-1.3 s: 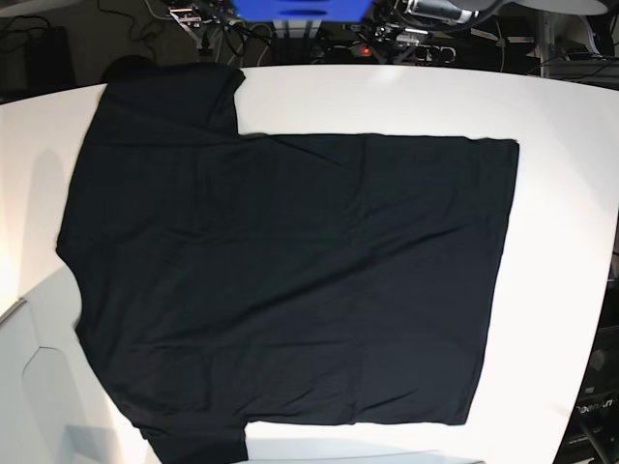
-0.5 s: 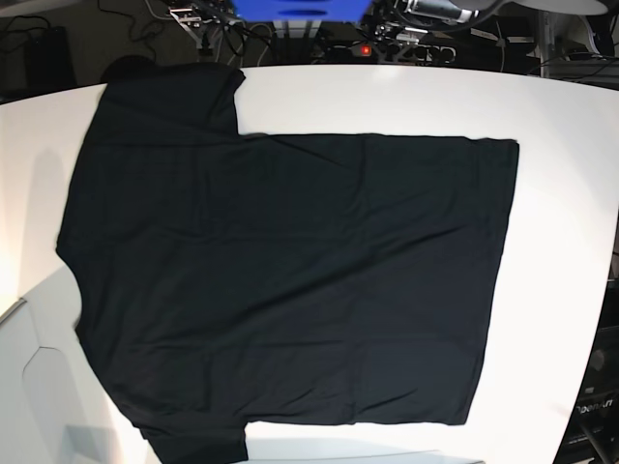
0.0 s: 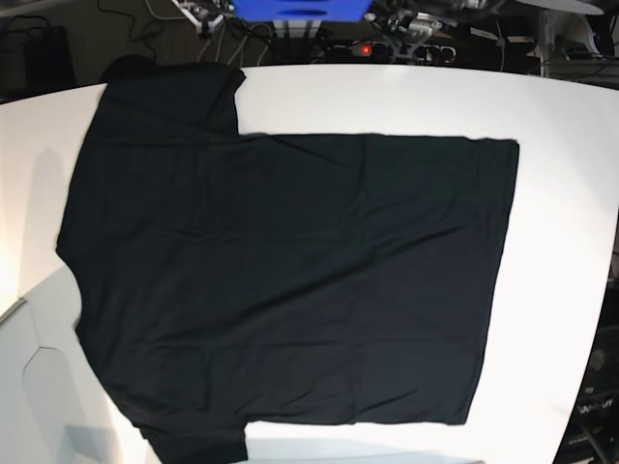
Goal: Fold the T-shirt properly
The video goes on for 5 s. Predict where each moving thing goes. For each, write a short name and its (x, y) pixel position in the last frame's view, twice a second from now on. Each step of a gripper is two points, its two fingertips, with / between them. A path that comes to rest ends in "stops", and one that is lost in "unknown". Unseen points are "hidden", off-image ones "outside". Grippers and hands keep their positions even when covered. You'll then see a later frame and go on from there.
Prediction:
robot's left gripper: (395, 22)/(395, 22) (429, 17)/(428, 17) (445, 25)/(445, 25) (465, 35)/(465, 35) (497, 84)/(496, 84) (529, 106)/(529, 106) (546, 121)/(535, 122) (547, 133)/(525, 136) (524, 146)/(502, 148) (529, 144)/(496, 149) (515, 146)/(509, 147)
robot's right gripper: (218, 3)/(216, 3) outside (196, 17)/(194, 17) (184, 13)/(182, 13) (174, 67)/(172, 68) (169, 107)/(167, 107) (162, 115)/(156, 116) (161, 121)/(145, 121) (162, 120)/(145, 120) (162, 119)/(145, 120) (148, 119)/(132, 119)

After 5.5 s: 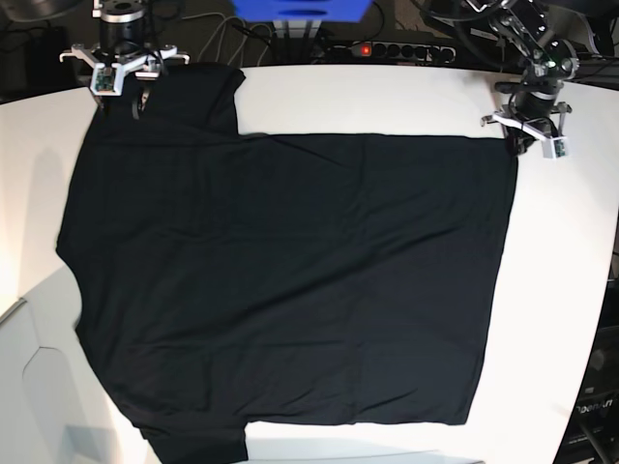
black T-shirt: (272, 264) (273, 263) (275, 260) (277, 258) (278, 261) (283, 278) (288, 295) (292, 309) (292, 310) (293, 313) (294, 315)
robot's left gripper: (513, 145)/(512, 145) (514, 142)/(513, 143) (517, 137)/(516, 137) (517, 136)/(516, 136) (517, 135)/(516, 136) (536, 144)/(535, 144) (549, 205)/(548, 205) (535, 248)/(534, 248) (527, 264)/(526, 265) (523, 265)/(522, 265) (523, 280)/(522, 280)
robot's right gripper: (140, 115)/(112, 113) (119, 104)/(92, 100) (121, 109)/(94, 105) (118, 109)/(99, 105) (107, 114)/(105, 113) (103, 149)/(101, 148) (104, 210)/(102, 210) (100, 265)/(99, 264) (123, 294)/(122, 294) (121, 302)/(119, 301) (127, 305)/(126, 305)

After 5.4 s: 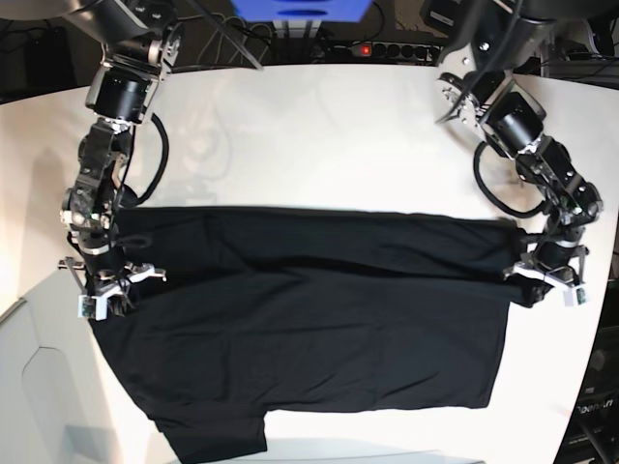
black T-shirt: (295, 317) (295, 318) (295, 318) (294, 317) (294, 317) (294, 316) (296, 310) (302, 300) (302, 278) (299, 252) (299, 227)
robot's left gripper: (529, 298)/(529, 298) (514, 280)/(513, 280) (524, 283)/(494, 289) (522, 245)/(490, 250) (516, 238)/(488, 243) (502, 238)/(498, 239) (502, 231)/(499, 232) (528, 218)/(525, 218) (526, 185)/(523, 185) (533, 165)/(530, 166) (526, 120)/(523, 120)
robot's right gripper: (125, 313)/(123, 313) (126, 313)/(125, 312) (149, 318)/(116, 316) (97, 270)/(67, 263) (94, 257)/(64, 249) (97, 235)/(69, 228) (84, 226)/(80, 225) (70, 271)/(65, 271) (76, 217)/(72, 217) (79, 191)/(75, 190) (82, 145)/(78, 145)

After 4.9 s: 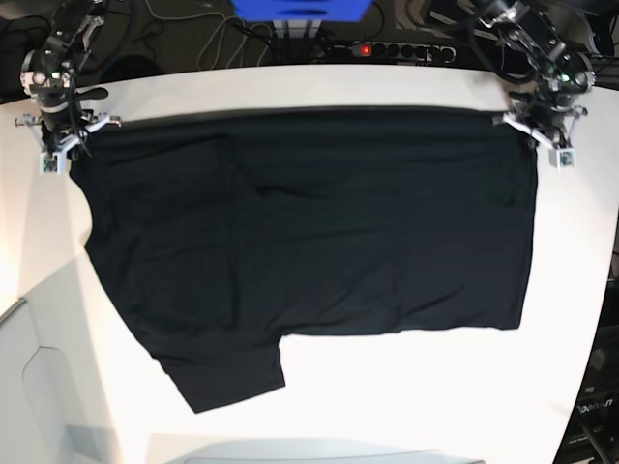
black T-shirt: (298, 236) (301, 212) stops
robot's left gripper: (527, 134)/(524, 135) (531, 114)/(528, 114) (526, 123)/(523, 123) (528, 125)/(524, 126) (574, 128)/(534, 137) (595, 188)/(556, 203) (559, 268)/(520, 276) (549, 291)/(514, 304) (535, 306)/(501, 317) (527, 296)/(493, 308) (539, 293)/(505, 308)
robot's right gripper: (79, 156)/(75, 156) (86, 134)/(82, 134) (92, 117)/(88, 117) (95, 113)/(90, 113) (87, 134)/(64, 133) (119, 220)/(96, 220) (125, 311)/(106, 309) (137, 318)/(119, 314) (142, 312)/(124, 309) stops

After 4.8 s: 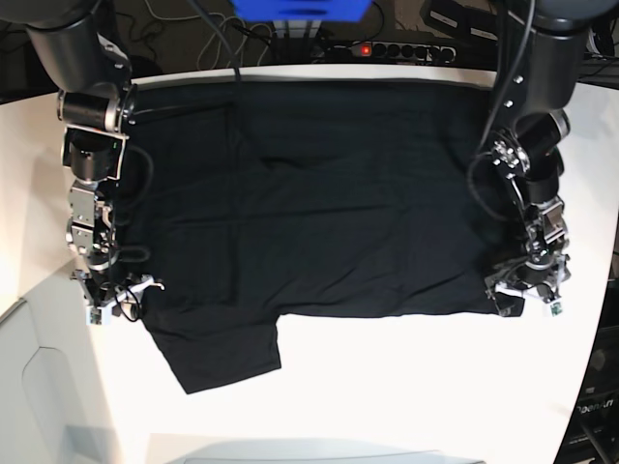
black T-shirt: (301, 210) (301, 210) (301, 210) (301, 210) (301, 210) (301, 210) (301, 210) (302, 204) (307, 184) (309, 171) (308, 161)
robot's left gripper: (536, 293)/(502, 309) (531, 297)/(510, 306) (522, 300)/(517, 302) (520, 300)/(519, 301) (520, 300)/(519, 301) (517, 306)/(516, 307) (521, 309)/(520, 310) (536, 283)/(535, 284) (545, 263)/(544, 264) (548, 242)/(547, 243) (560, 225)/(559, 225)
robot's right gripper: (143, 308)/(125, 306) (143, 308)/(125, 306) (143, 308)/(124, 306) (144, 309)/(122, 307) (138, 307)/(132, 306) (131, 309)/(129, 309) (118, 315)/(116, 315) (100, 296)/(99, 296) (109, 265)/(107, 265) (102, 233)/(100, 233) (90, 229)/(88, 229)

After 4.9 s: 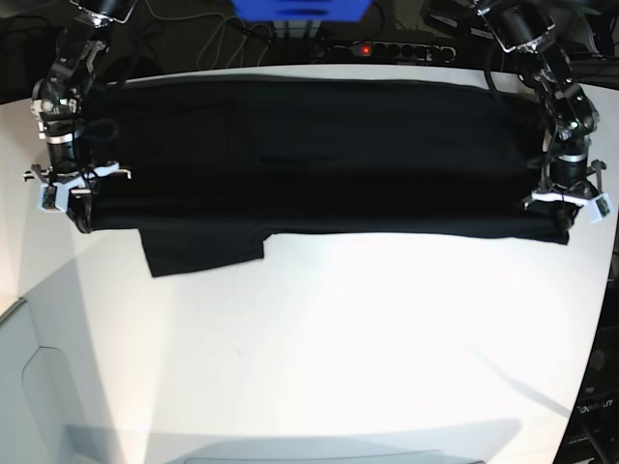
black T-shirt: (309, 161) (307, 156) (306, 155) (306, 153) (305, 150) (305, 150) (305, 150) (305, 150) (305, 149) (308, 146) (309, 144)
robot's left gripper: (561, 229)/(560, 229) (547, 211)/(546, 211) (543, 204)/(542, 205) (555, 199)/(554, 199) (544, 183)/(542, 184) (539, 176)/(534, 179) (542, 172)/(528, 178) stops
robot's right gripper: (91, 232)/(89, 232) (97, 197)/(95, 197) (105, 189)/(103, 189) (102, 181)/(101, 181) (105, 189)/(86, 189) (146, 243)/(115, 246) (165, 267)/(138, 269) (167, 261)/(161, 261) (156, 261)/(154, 261) (137, 190)/(135, 190) (103, 164)/(101, 164)

